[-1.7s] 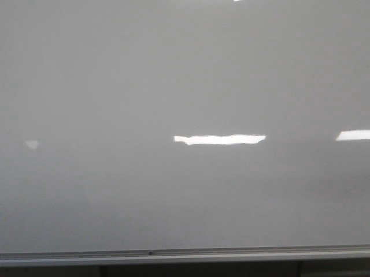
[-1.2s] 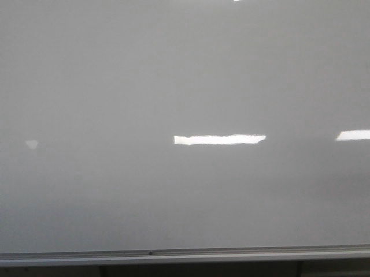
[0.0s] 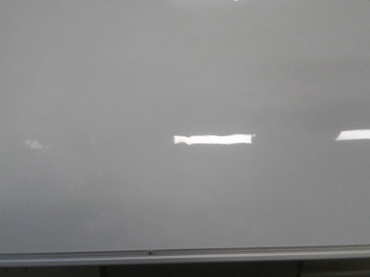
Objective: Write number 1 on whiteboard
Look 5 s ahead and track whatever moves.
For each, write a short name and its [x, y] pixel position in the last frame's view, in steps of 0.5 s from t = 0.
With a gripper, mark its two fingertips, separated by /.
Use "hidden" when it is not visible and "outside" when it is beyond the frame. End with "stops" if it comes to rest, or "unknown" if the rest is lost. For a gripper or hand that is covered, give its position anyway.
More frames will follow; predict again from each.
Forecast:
robot's left gripper: outside outside outside outside outside outside outside outside outside outside [31, 56]/[30, 58]

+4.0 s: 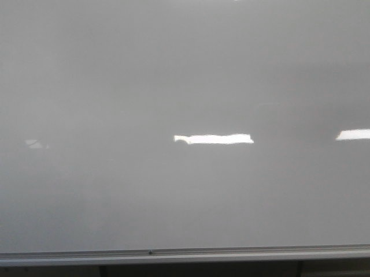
white marker with black ends and taped holder: hidden hidden hidden [157, 88] [159, 87] [161, 86] [178, 82] [254, 64] hidden hidden hidden
robot's left gripper: outside outside [27, 50]/[25, 51] [101, 133]/[100, 140] [111, 127]/[110, 135] [113, 126]/[112, 133] [113, 126]/[112, 134] [92, 68]/[90, 99] outside outside outside
robot's right gripper: outside outside outside outside [301, 27]/[292, 9] [219, 47]/[222, 30] [219, 41]/[221, 32] [252, 34]/[253, 24] outside stops

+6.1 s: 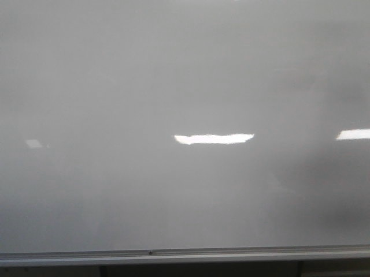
white marker with black ends and taped holder: hidden hidden [364, 44] [365, 57] [352, 78] [321, 84] [309, 74] [302, 72] hidden hidden hidden
robot's left gripper: outside outside outside outside outside outside [247, 88]/[280, 114] [258, 99]/[266, 107] [140, 58]/[145, 62] outside outside

